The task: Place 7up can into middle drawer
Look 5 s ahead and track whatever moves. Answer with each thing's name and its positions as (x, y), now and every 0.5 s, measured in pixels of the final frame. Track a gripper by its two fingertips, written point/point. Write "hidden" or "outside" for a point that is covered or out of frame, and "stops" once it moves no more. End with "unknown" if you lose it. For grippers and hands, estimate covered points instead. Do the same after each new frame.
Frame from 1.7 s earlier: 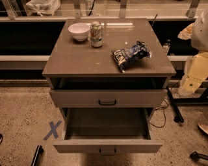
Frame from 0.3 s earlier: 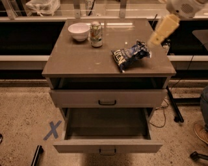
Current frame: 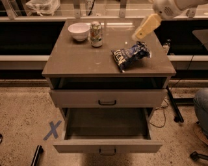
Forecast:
silver 7up can: (97, 34) (97, 34) (97, 34) (97, 34) (97, 34) (97, 34) (98, 32) (99, 29) (100, 27) (101, 25) (102, 36)
robot gripper with yellow fingers: (134, 38)/(143, 0) (113, 36)/(125, 5) (99, 33)/(112, 9) (92, 33)/(103, 12) (87, 35)/(98, 14) (82, 35)/(94, 16) (85, 30)/(94, 17) (90, 26)/(96, 17) (91, 24)/(97, 13) (92, 23)/(98, 10) (93, 34)/(98, 19)

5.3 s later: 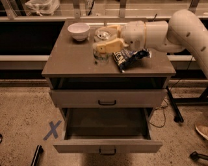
silver 7up can: (102, 47) (116, 74) (124, 92) (121, 109) (118, 125) (117, 124) (115, 124) (116, 125) (118, 125) (117, 123) (114, 125)
robot gripper with yellow fingers: (94, 47)/(98, 30) (107, 73)/(110, 57) (115, 93)/(118, 77) (113, 109)/(116, 95) (110, 125)/(115, 112) (109, 124)/(114, 112) (108, 124)/(113, 112) (109, 125)/(114, 114) (111, 125)/(116, 114) (111, 122)/(116, 112) (112, 126)/(122, 111)

